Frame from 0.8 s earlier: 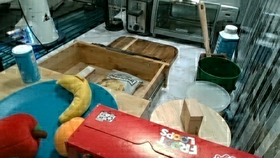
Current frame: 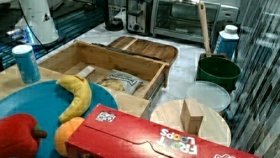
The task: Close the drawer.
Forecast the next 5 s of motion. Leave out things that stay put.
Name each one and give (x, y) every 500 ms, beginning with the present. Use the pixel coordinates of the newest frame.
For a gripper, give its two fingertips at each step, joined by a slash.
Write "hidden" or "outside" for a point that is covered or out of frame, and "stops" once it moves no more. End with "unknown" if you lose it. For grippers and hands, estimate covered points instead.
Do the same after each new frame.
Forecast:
wooden drawer with black handle: (108, 74) (108, 74) (108, 74) (108, 74) (108, 74) (108, 74) (106, 75) (103, 78) (97, 84) (88, 94) (80, 103)
black robot gripper: outside outside outside (141, 18)/(143, 18) (134, 31)/(136, 31) (126, 43)/(129, 44) (124, 53)/(127, 53) (131, 57)/(133, 58) (132, 63)/(134, 64) (123, 71)/(126, 72) (115, 80)/(118, 80)

